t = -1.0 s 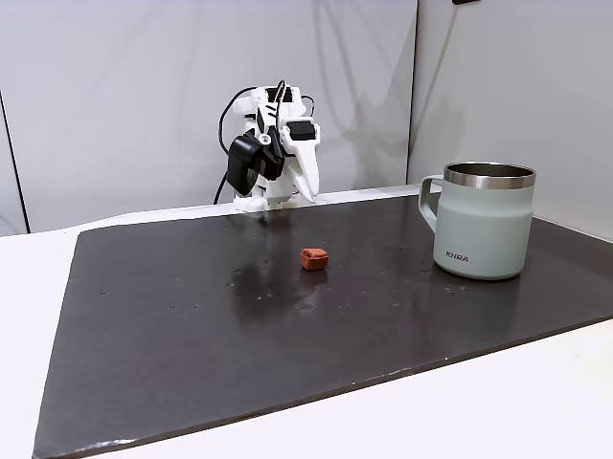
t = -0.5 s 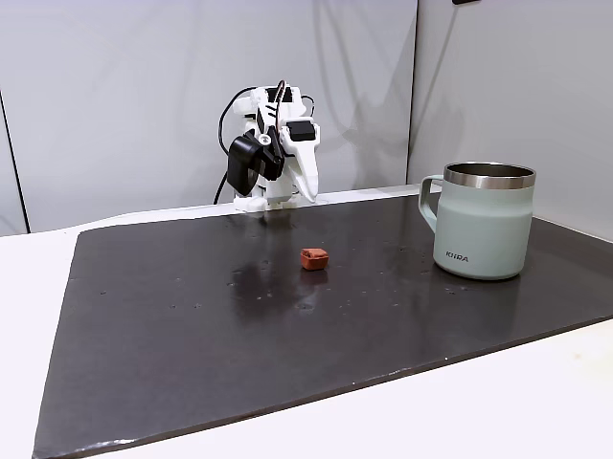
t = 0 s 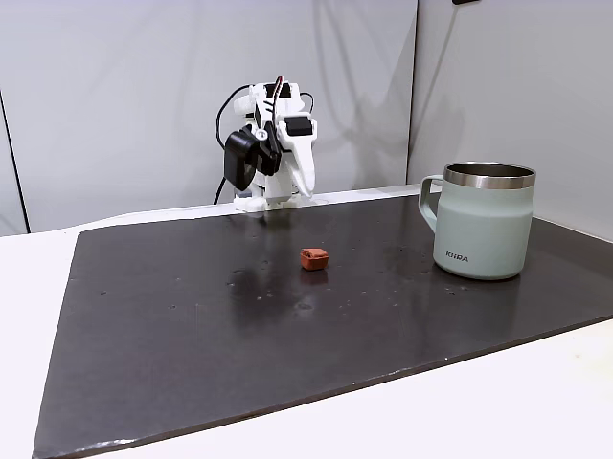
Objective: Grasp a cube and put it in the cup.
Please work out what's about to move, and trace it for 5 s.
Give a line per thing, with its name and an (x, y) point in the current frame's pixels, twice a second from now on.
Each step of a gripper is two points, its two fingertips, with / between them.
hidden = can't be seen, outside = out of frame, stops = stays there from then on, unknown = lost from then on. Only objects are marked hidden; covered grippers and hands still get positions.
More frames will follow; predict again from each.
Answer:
small red-orange cube: (314, 259) (314, 259) (314, 259) (314, 259) (314, 259) (314, 259) (314, 259) (312, 258) (310, 255) (314, 205) (326, 133)
gripper: (307, 198)/(307, 198) (321, 155)/(321, 155) (312, 192)/(312, 192) (314, 221)/(314, 221) (319, 225)/(323, 226) (317, 229)/(330, 233) (311, 254)/(323, 264) (311, 263)/(321, 274) (311, 262)/(315, 266) (315, 225)/(319, 227) (328, 138)/(332, 134)

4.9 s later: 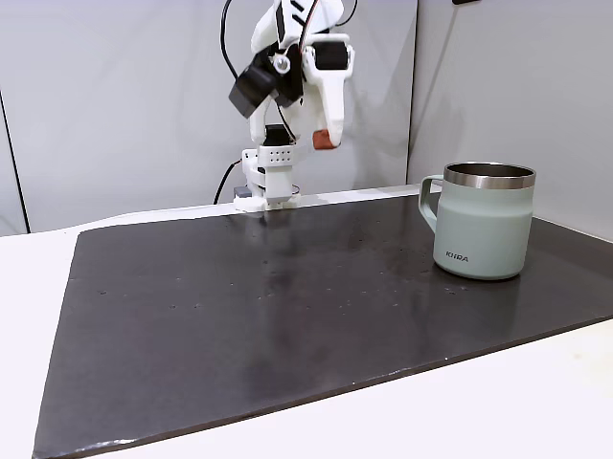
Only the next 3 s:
small red-orange cube: (325, 140) (333, 106) (404, 101) (463, 120) (476, 122) hidden hidden
gripper: (329, 150)/(333, 148) (337, 118)/(341, 113) (407, 113)/(414, 108) (461, 128)/(469, 122) (479, 131)/(488, 125) (468, 134)/(496, 111) (469, 125)/(497, 102)

